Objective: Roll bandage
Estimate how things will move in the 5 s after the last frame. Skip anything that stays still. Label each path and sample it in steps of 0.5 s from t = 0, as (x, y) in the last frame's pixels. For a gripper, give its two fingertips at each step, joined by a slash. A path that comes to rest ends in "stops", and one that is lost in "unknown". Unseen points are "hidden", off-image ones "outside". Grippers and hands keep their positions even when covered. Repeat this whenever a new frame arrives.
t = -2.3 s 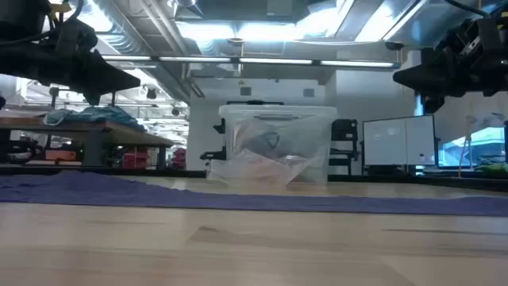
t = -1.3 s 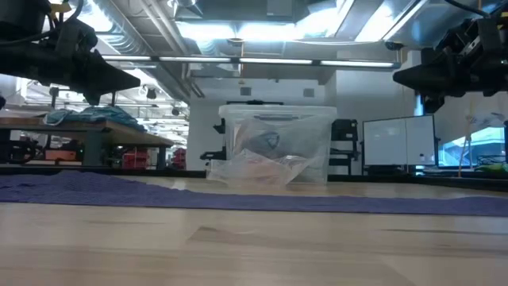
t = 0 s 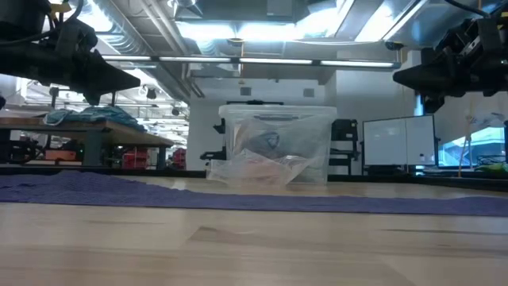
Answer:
left gripper: (140, 84)/(141, 80) (137, 41)/(138, 37) (154, 33)/(156, 29) (187, 45)/(189, 41) (225, 53)/(228, 49) (257, 107)/(262, 105) (289, 162)/(296, 161) (279, 193)/(288, 194) (344, 115)/(352, 109) (384, 113)/(393, 105) (388, 117)/(396, 109)
right gripper: (393, 75)/(394, 79) (393, 75)/(394, 79) (393, 75)/(394, 79) (393, 75)/(394, 79) (393, 75)/(394, 79) (393, 75)/(394, 79) (393, 75)/(394, 79) (393, 75)/(394, 79) (400, 68)/(401, 72) (412, 84)/(418, 94) outside

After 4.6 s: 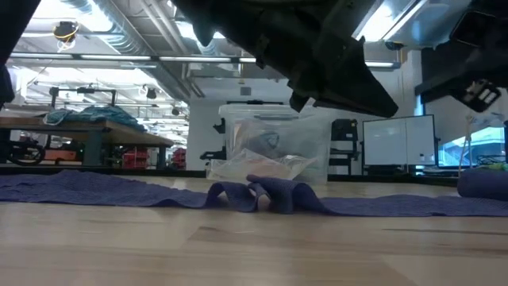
purple elastic bandage: (254, 194) (254, 194) (254, 194) (254, 194) (255, 194) (257, 193) (262, 192) (325, 145) (317, 126) (325, 127) (324, 126)
left gripper: (389, 117)/(398, 109) (387, 117)/(396, 109) (385, 118)/(394, 110) (388, 112)/(401, 104) (392, 106)/(409, 96) (391, 106)/(409, 95) (394, 106)/(411, 93) outside outside outside outside
right gripper: (414, 89)/(421, 100) outside outside outside outside (497, 189)/(492, 180) (494, 184)/(487, 173) (452, 46)/(438, 24) (437, 14)/(429, 2) (448, 6)/(441, 0) outside

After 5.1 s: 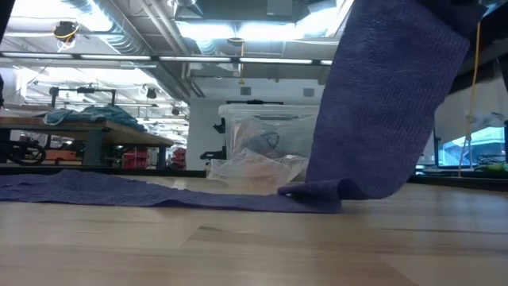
purple elastic bandage: (324, 126) (324, 126) (325, 126) (328, 123) (279, 114) (262, 110) (348, 113) (343, 112) (342, 113) (347, 113) (347, 113)

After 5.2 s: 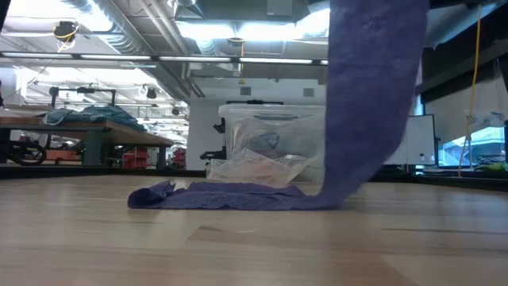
purple elastic bandage: (345, 114) (343, 113) (343, 114) (346, 112) (358, 108) (425, 118) hidden hidden hidden (430, 42) (433, 57)

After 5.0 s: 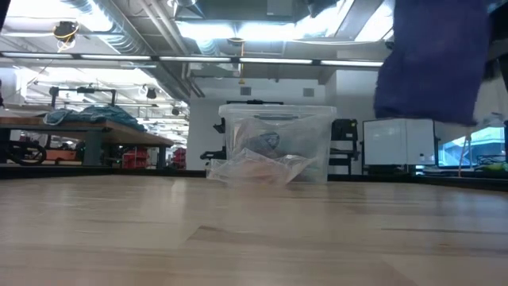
purple elastic bandage: (433, 57) (409, 60) (420, 43) (431, 28) (442, 15) (436, 15) (425, 20) (410, 31) (395, 42) (382, 66) (371, 98)

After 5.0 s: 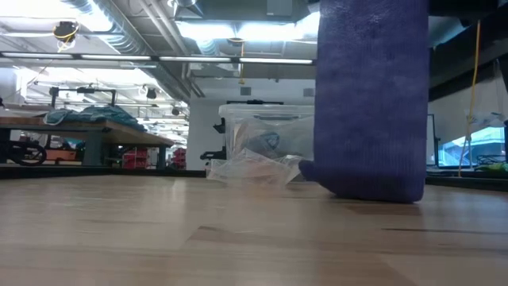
purple elastic bandage: (371, 98) (387, 98) (387, 98) (387, 98) (418, 61) (402, 97) (396, 106) (404, 105) (428, 111) (391, 125) (367, 131)
right gripper: outside (383, 5)/(389, 8) outside outside outside outside outside (413, 181)/(405, 175) outside outside outside

